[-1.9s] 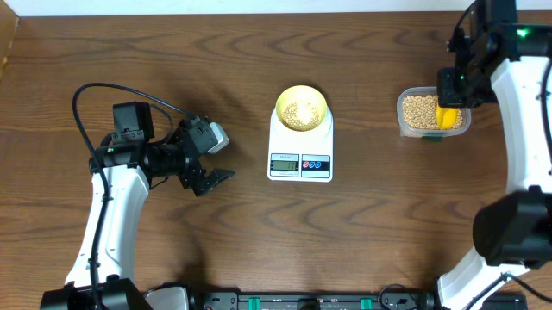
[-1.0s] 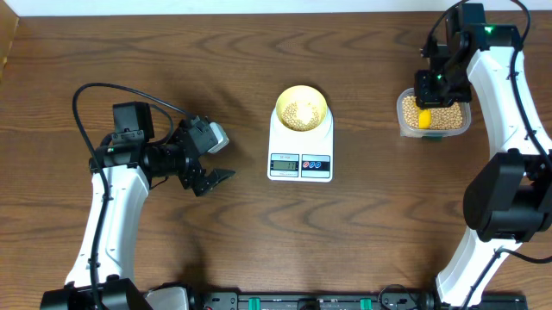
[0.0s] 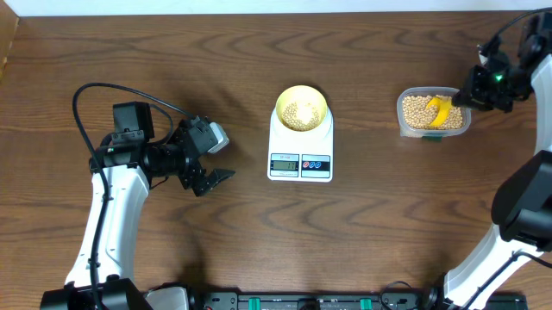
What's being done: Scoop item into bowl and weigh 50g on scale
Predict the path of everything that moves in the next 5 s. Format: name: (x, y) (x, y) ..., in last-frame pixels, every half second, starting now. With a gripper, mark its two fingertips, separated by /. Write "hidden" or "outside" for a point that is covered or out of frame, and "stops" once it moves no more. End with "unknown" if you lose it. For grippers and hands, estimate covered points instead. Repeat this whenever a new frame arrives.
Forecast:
yellow scoop: (442, 109) (443, 101) (405, 83) (335, 72) (320, 82) (312, 90) (309, 93) (305, 95) (330, 87) (362, 76) (391, 71)
robot's right gripper: (454, 102)/(454, 102) (462, 95)/(462, 95) (424, 77)/(424, 77) (352, 67)/(352, 67) (330, 74)/(330, 74) (320, 84)/(320, 84) (314, 88)/(314, 88) (311, 90)/(311, 90) (309, 91)/(309, 91) (326, 74)/(326, 74) (417, 70)/(417, 70)

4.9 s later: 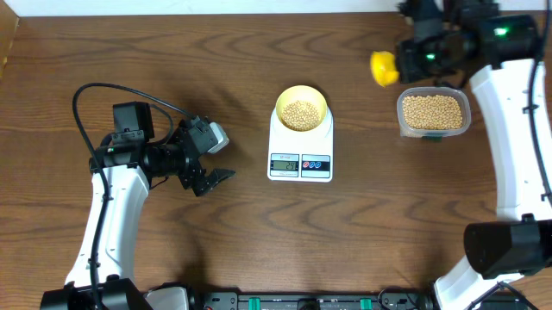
yellow scoop: (388, 68) (402, 84) (416, 101) (429, 113) (437, 112) (420, 97) (386, 74) (334, 78) (314, 87) (316, 91) (317, 92)
robot's right gripper: (402, 66)/(402, 66) (456, 86)/(456, 86) (445, 109)/(445, 109) (426, 111)/(426, 111) (442, 111)/(442, 111) (450, 98)/(450, 98) (408, 72)/(408, 72) (347, 77)/(347, 77) (328, 86)/(328, 86) (329, 90)/(329, 90) (331, 90)/(331, 90)

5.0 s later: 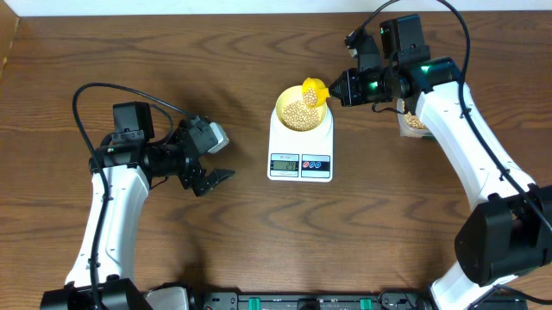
yellow scoop: (317, 92) (312, 90) (309, 91) (312, 91) (307, 94) (309, 91) (310, 90) (310, 87) (345, 74) (389, 74) (434, 99)
robot's right gripper: (331, 90)/(331, 90) (328, 87)/(328, 87) (320, 90)/(320, 90) (325, 90)/(325, 90) (318, 95)/(318, 95) (320, 93)/(320, 93) (320, 93)/(320, 93) (320, 92)/(320, 92) (328, 80)/(328, 80) (431, 76)/(431, 76) (453, 98)/(453, 98)

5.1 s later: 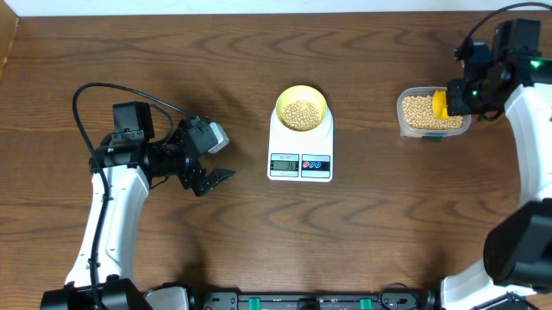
yellow scoop: (442, 104) (442, 109) (442, 109) (441, 108) (440, 105) (430, 96) (387, 91) (345, 87) (324, 86) (318, 86) (312, 87)
robot's right gripper: (451, 102)/(451, 102) (446, 108)/(446, 108) (428, 109)/(428, 109) (446, 108)/(446, 108) (455, 103)/(455, 103) (449, 93)/(449, 93) (415, 83)/(415, 83) (356, 80)/(356, 80) (339, 82)/(339, 82) (329, 84)/(329, 84) (323, 87)/(323, 87)

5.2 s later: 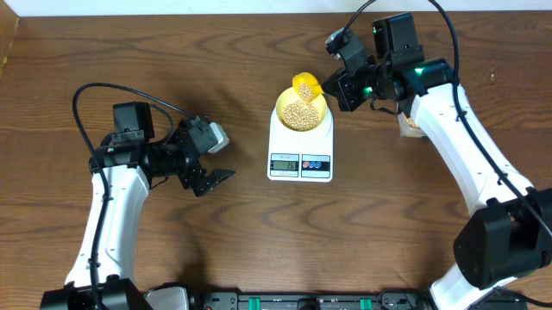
yellow scoop: (310, 87) (310, 86) (310, 85) (309, 85) (309, 83) (308, 78) (307, 78) (307, 78) (307, 78) (306, 73) (345, 72)
robot's right gripper: (324, 87)/(324, 87) (324, 87)/(324, 87) (324, 87)/(324, 87) (324, 86)/(324, 86) (324, 85)/(324, 85) (323, 81)/(323, 81) (323, 81)/(323, 81) (323, 81)/(323, 81) (323, 81)/(323, 81) (322, 79)/(322, 79) (329, 69)/(329, 69)

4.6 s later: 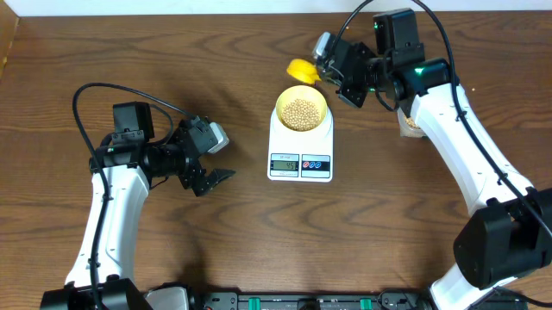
yellow scoop: (305, 71) (355, 72) (405, 73) (423, 81) (420, 93) (418, 105) (429, 105) (440, 102) (441, 97) (425, 86) (383, 82)
robot's right gripper: (322, 75)/(322, 75) (343, 64)/(343, 64) (425, 69)/(425, 69) (443, 90)/(443, 90) (435, 103)/(435, 103) (423, 105)/(423, 105) (435, 104)/(435, 104) (457, 100)/(457, 100) (460, 97)/(460, 97) (449, 88)/(449, 88) (401, 74)/(401, 74)

